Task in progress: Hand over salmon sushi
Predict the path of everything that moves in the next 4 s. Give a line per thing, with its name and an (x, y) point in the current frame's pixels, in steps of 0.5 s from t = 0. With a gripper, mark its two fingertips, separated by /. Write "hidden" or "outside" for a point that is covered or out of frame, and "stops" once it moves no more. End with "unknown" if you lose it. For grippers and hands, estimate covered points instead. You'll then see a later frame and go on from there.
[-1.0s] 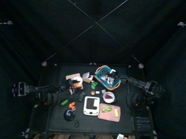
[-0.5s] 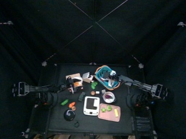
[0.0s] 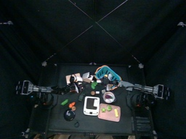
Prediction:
salmon sushi: (99, 82) (94, 82) (92, 83) hidden hidden hidden hidden hidden hidden
robot's left gripper: (86, 83)/(88, 86) (89, 84)/(92, 86) (89, 83)/(92, 85) (90, 83)/(93, 85) (90, 83)/(93, 84) (90, 84)/(93, 85) stops
robot's right gripper: (99, 85)/(99, 80) (95, 86)/(96, 81) (93, 87)/(93, 82) (93, 87)/(93, 82) (92, 87)/(92, 82) (92, 87)/(92, 82) (92, 86)/(92, 81) (92, 86)/(92, 82) (92, 88)/(92, 81)

